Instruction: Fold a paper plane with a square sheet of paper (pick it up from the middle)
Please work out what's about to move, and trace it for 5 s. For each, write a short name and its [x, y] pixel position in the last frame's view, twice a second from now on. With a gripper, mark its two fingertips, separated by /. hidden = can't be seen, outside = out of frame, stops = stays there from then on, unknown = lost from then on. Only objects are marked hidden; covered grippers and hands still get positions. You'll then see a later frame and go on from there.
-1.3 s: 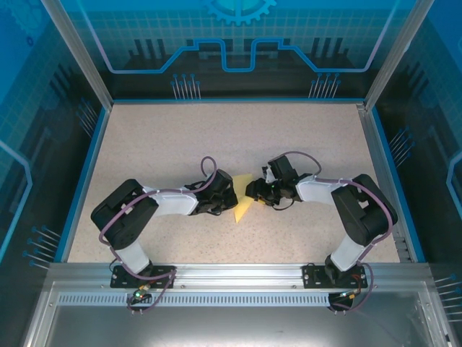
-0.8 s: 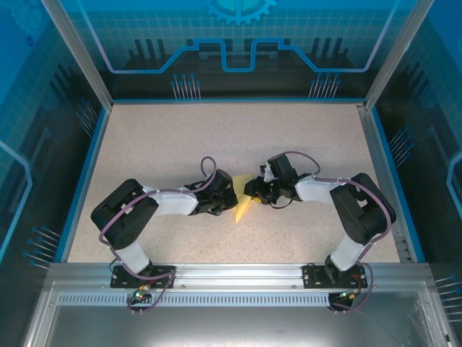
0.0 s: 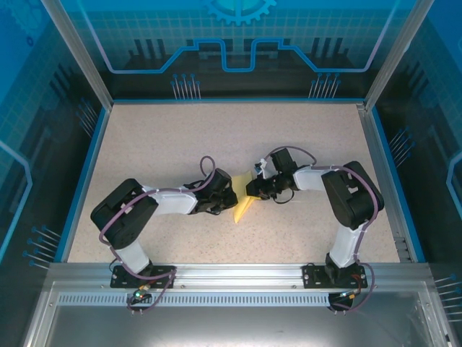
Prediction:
yellow folded paper: [243, 194] [243, 189] [243, 184] [245, 182] [249, 189] [250, 191] stops
robot's left gripper: [232, 201]/[234, 201] [222, 191]/[234, 187] [206, 190]/[227, 189] [201, 195]/[221, 199] [223, 195]/[237, 208] [239, 191]/[245, 201] [242, 191]/[246, 196] [243, 193]/[245, 195] stops
robot's right gripper: [244, 195]/[247, 196] [250, 195]/[250, 195] [249, 189]/[249, 189] [246, 183]/[246, 183] [251, 186]/[251, 186] [250, 189]/[250, 189] [249, 189]/[249, 189] [249, 185]/[253, 191] [255, 183]/[266, 192] [251, 189]/[260, 194] [248, 188]/[256, 192]

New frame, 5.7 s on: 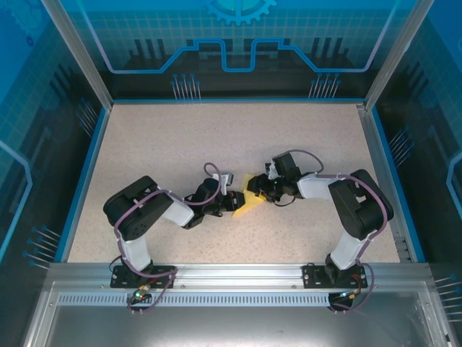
robot's left gripper: [242, 198]/[245, 198] [237, 194]/[243, 193] [232, 198]/[239, 197] [239, 198]/[246, 197] [244, 200]/[248, 199] [245, 199]/[246, 199] [247, 194]/[248, 194] [247, 198]/[248, 198] [249, 199]/[250, 198] [251, 198]/[253, 197] [248, 200]/[252, 198]

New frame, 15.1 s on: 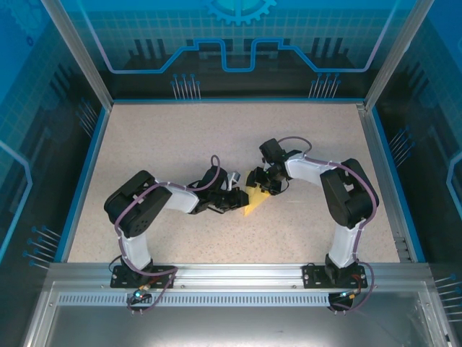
robot's right gripper: [251, 188]/[263, 192] [251, 188]/[263, 192] [251, 188]/[263, 193] [251, 188]/[263, 192] [250, 187]/[263, 192] [253, 187]/[260, 188] [249, 194]/[253, 195] [250, 194]/[254, 194] [249, 189]/[252, 190] [250, 196]/[250, 196] [252, 188]/[253, 188]

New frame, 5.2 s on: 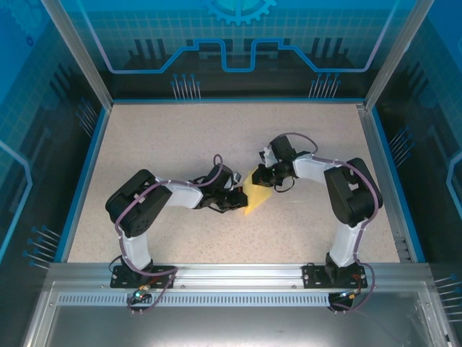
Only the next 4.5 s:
robot's right gripper: [253, 183]/[254, 183] [251, 192]/[251, 192] [255, 188]/[255, 189] [262, 179]/[263, 179] [271, 168]/[272, 168] [268, 163]/[269, 164] [256, 180]/[257, 180] [264, 167]/[265, 168] [266, 163]/[268, 164] [250, 191]/[251, 192]

